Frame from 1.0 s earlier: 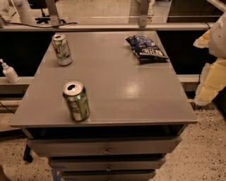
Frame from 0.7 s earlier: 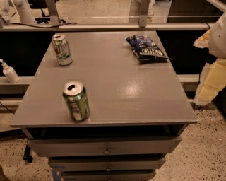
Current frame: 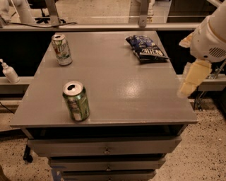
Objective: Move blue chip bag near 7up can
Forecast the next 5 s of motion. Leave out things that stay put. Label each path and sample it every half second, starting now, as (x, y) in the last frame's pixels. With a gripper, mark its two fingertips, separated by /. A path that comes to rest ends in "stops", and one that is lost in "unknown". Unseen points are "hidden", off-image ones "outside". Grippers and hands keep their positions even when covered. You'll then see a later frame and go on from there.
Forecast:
blue chip bag: (146, 49) (146, 49) (146, 49) (146, 49) (146, 49) (146, 48) (145, 46) (139, 45) (131, 40) (123, 36) (119, 37)
robot gripper with yellow fingers: (182, 95)/(180, 44) (169, 82)/(171, 38) (160, 68)/(165, 29) (153, 64)/(164, 30) (147, 62)/(160, 35) (145, 61)/(154, 42) (145, 57)/(149, 47) (141, 53)/(144, 44) (133, 47)/(137, 38) (127, 45)/(131, 34) (124, 46)/(128, 35)

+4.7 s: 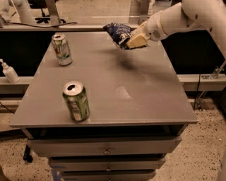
blue chip bag: (123, 36) (118, 38) (107, 40) (97, 42) (90, 46) (87, 48) (83, 51) (82, 52) stops
robot gripper with yellow fingers: (127, 45)/(131, 34) (122, 46)/(126, 35) (113, 48)/(117, 37) (103, 51)/(106, 39) (95, 54)/(99, 43) (91, 57)/(95, 46) (87, 59)/(90, 48) (86, 61)/(90, 48) (84, 65)/(92, 44) (84, 68)/(95, 39) (93, 66)/(104, 33)

